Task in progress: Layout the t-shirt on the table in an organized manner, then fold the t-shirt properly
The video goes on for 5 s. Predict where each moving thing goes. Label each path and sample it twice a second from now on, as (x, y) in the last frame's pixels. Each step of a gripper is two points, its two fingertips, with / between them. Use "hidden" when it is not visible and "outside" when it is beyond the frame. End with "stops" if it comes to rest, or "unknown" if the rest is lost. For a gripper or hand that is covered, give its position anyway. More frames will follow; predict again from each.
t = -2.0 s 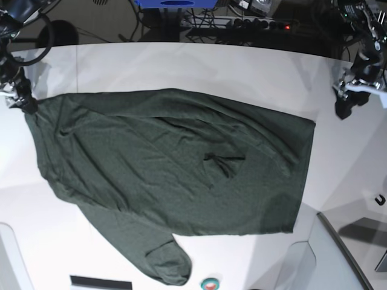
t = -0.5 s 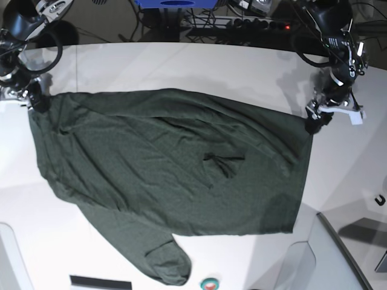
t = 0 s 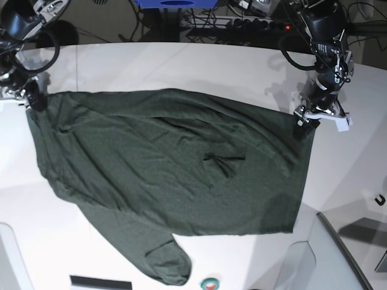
dark green long-sleeved t-shirt: (171, 169) (169, 166) (171, 155) (172, 145) (173, 137) (173, 134) (172, 132) stops
robot's left gripper: (306, 127)/(298, 135) (305, 128)/(304, 129) (328, 118)/(327, 119) (325, 99)/(325, 99) (327, 87)/(326, 88) (325, 85)/(324, 85) (324, 84)/(324, 84) (336, 72)/(317, 82) (379, 74)/(360, 87) (379, 102)/(379, 102) (366, 107)/(366, 107)
robot's right gripper: (42, 110)/(42, 109) (29, 118)/(29, 118) (25, 121)/(25, 120) (32, 97)/(31, 97) (37, 79)/(36, 78) (33, 70)/(33, 69) (34, 72)/(34, 72) (37, 77)/(31, 65) outside (37, 165)/(18, 155) (60, 164)/(40, 157)

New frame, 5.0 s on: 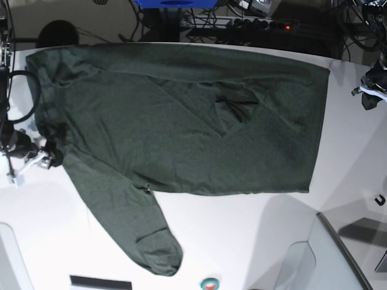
robot's left gripper: (366, 107)/(366, 107) (366, 106)/(366, 106) (368, 99)/(368, 99) stops
robot's right gripper: (60, 164)/(40, 157) (72, 167)/(51, 162) (85, 170)/(65, 167) (76, 166)/(74, 166) (80, 170)/(79, 170) (71, 172)/(70, 172) (83, 151)/(82, 151) (86, 138)/(83, 138) (77, 185)/(62, 184) (105, 187)/(90, 185) (95, 193)/(79, 191)

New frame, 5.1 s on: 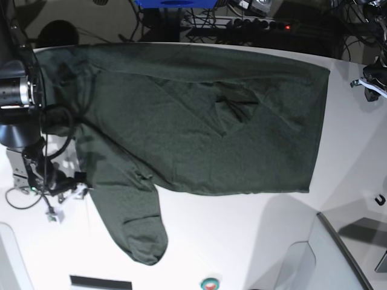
dark green long-sleeved t-shirt: (174, 127) (174, 127) (174, 127) (175, 126) (177, 123) (179, 120) (180, 119) (180, 119) (180, 119) (183, 116) (188, 111)
robot's right gripper: (88, 193)/(72, 191) (95, 185)/(79, 183) (89, 188)/(89, 188) (111, 190)/(111, 190) (139, 153)/(139, 153) (154, 119)/(141, 123) (105, 193)/(94, 191) (109, 184)/(98, 181) (118, 184)/(107, 180) (111, 191)/(110, 191) (144, 165)/(144, 165)

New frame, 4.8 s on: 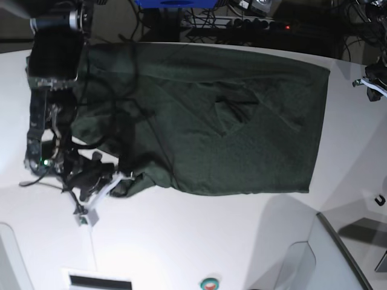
robot's left gripper: (371, 98)/(371, 98) (370, 99)/(370, 99) (371, 99)/(371, 99) outside outside outside (378, 66)/(378, 66) (377, 76)/(377, 76) (370, 72)/(370, 72) (369, 75)/(369, 75) (347, 89)/(347, 89)
robot's right gripper: (122, 194)/(122, 194) (184, 114)/(184, 114) (175, 111)/(163, 118) (195, 117)/(186, 127) (189, 121)/(185, 125) (241, 115)/(240, 116) (288, 116)/(288, 117) (305, 93)/(305, 95) (307, 88)/(307, 93) (188, 178)/(164, 195) (126, 99)/(104, 116)

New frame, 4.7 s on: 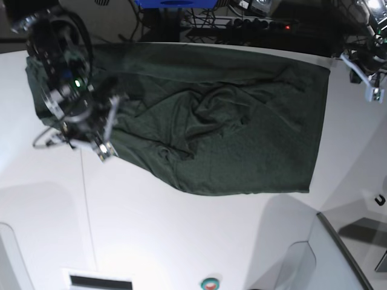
robot's left gripper: (353, 81)/(353, 81) (351, 93)/(351, 93) (353, 91)/(353, 91) (352, 91)/(352, 91) (307, 94)/(307, 94) (317, 94)/(317, 94) (322, 97)/(322, 97) (322, 96)/(322, 96) (325, 96)/(325, 96) stops
robot's right gripper: (115, 138)/(103, 146) (118, 93)/(98, 108) (102, 106)/(83, 121) (106, 102)/(87, 118) (93, 119)/(73, 133) (78, 135)/(57, 129) (92, 125)/(77, 114) (114, 121)/(95, 116) (111, 114)/(90, 129) (115, 118)/(98, 137) (116, 115)/(109, 125)

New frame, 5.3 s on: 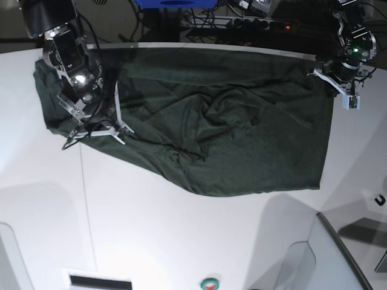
robot's left gripper: (329, 95)/(329, 95) (329, 95)/(329, 95) (329, 95)/(329, 95) (340, 108)/(340, 108) (354, 152)/(337, 156) (336, 147)/(316, 152) (328, 148)/(327, 148) (327, 146)/(326, 146) (324, 123)/(324, 123) (353, 135)/(333, 139) (342, 153)/(323, 157)
robot's right gripper: (113, 120)/(109, 125) (106, 118)/(102, 122) (101, 133)/(100, 133) (100, 145)/(99, 146) (101, 146)/(100, 147) (100, 147)/(100, 147) (100, 147)/(100, 147) (100, 146)/(100, 147) (101, 146)/(101, 146) (102, 143)/(101, 143) (101, 143)/(101, 143)

